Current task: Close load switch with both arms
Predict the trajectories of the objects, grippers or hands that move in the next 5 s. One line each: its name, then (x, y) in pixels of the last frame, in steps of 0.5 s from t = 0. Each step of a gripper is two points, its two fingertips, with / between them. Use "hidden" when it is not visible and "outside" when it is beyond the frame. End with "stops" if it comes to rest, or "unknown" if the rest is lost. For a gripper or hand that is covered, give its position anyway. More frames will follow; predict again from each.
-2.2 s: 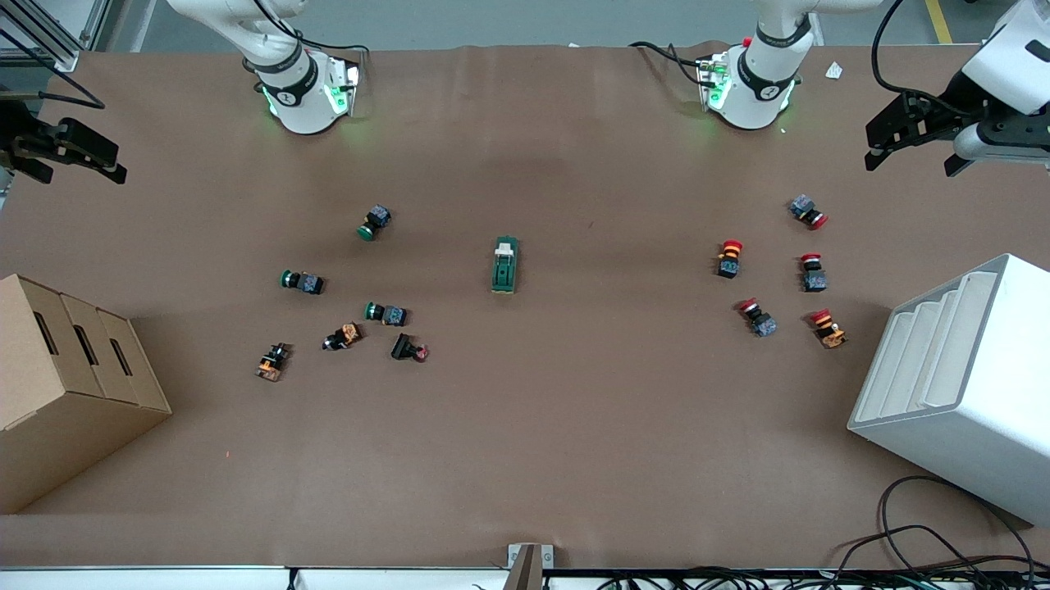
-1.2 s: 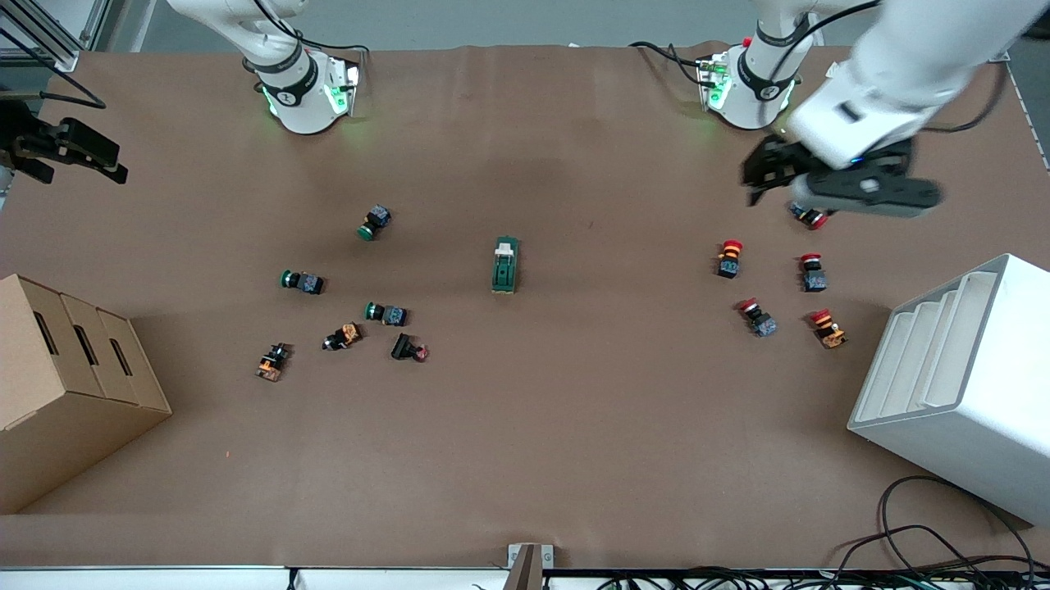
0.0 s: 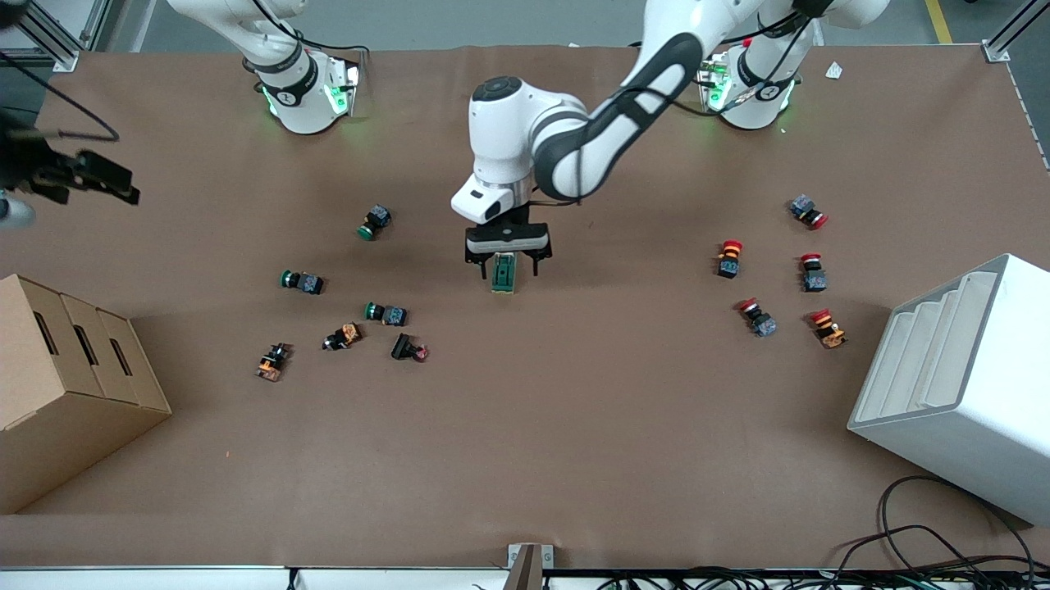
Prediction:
robot's left gripper: (487, 276)/(534, 273) (476, 264)/(518, 263) (485, 251)/(524, 253) stops
robot's right gripper: (70, 198)/(136, 199) (117, 260)/(175, 262) (230, 255)/(279, 277) (391, 260)/(424, 293) (466, 273)/(492, 305) (485, 258)/(510, 287) (492, 243)/(518, 271) stops

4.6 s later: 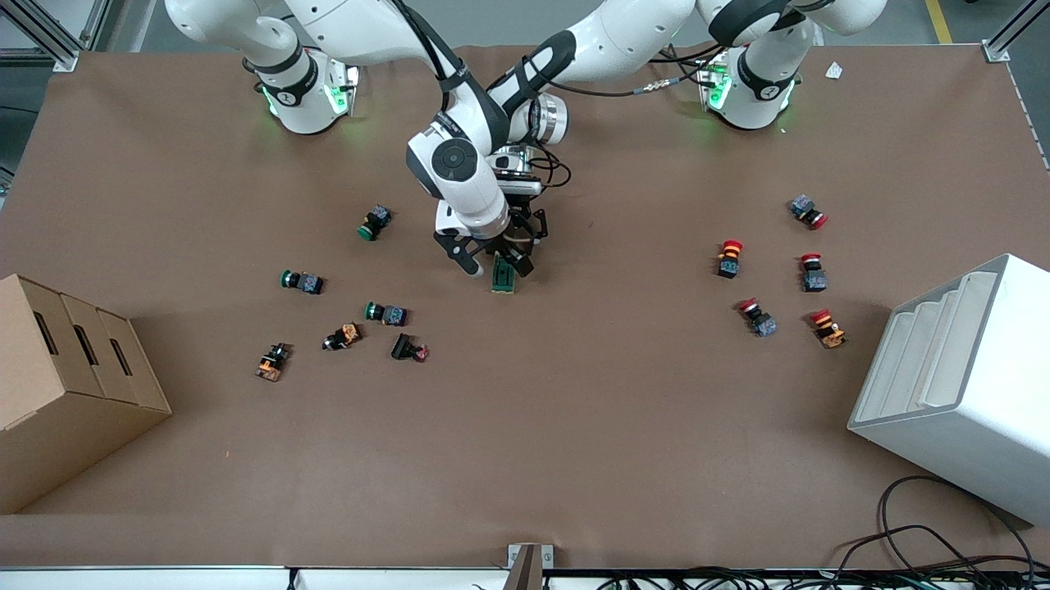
robot's left gripper: (491, 255)/(529, 257) (491, 255)/(530, 258) (491, 255)/(530, 258) (491, 255)/(529, 257) (490, 255)/(529, 257) (490, 255)/(529, 257) (490, 255)/(529, 257) (490, 255)/(529, 257) (489, 257)/(528, 259) (487, 261)/(527, 259) (470, 262)/(514, 254)
robot's right gripper: (497, 248)/(524, 273) (497, 247)/(524, 272) (498, 248)/(526, 273) (499, 251)/(527, 276) (499, 251)/(527, 278) (502, 274)/(532, 301) (501, 278)/(531, 305) (494, 291)/(524, 316) (445, 309)/(480, 332) (286, 310)/(334, 321) (119, 284)/(177, 287)

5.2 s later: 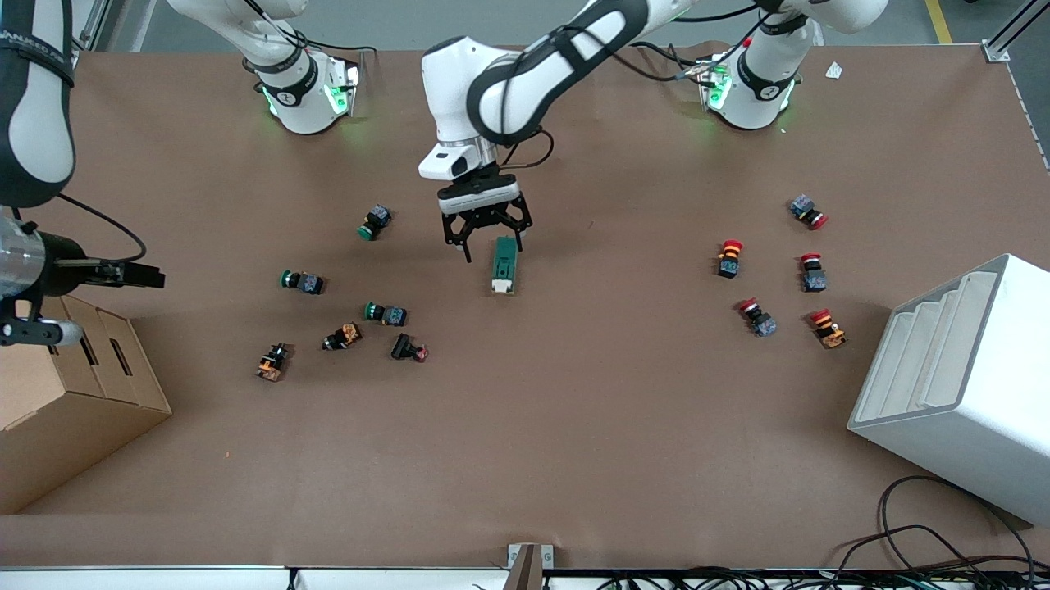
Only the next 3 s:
robot's left gripper: (472, 261)/(519, 250) (521, 261)/(576, 243) (680, 309)/(745, 293) (840, 237)/(917, 235) (851, 191)/(924, 191) (857, 168)/(929, 166) (859, 167)/(931, 165)
robot's right gripper: (99, 277)/(159, 280) (84, 265)/(145, 268) (79, 256)/(141, 259) (77, 255)/(140, 257) (82, 208)/(147, 209) (65, 173)/(133, 174) (63, 179)/(130, 180)

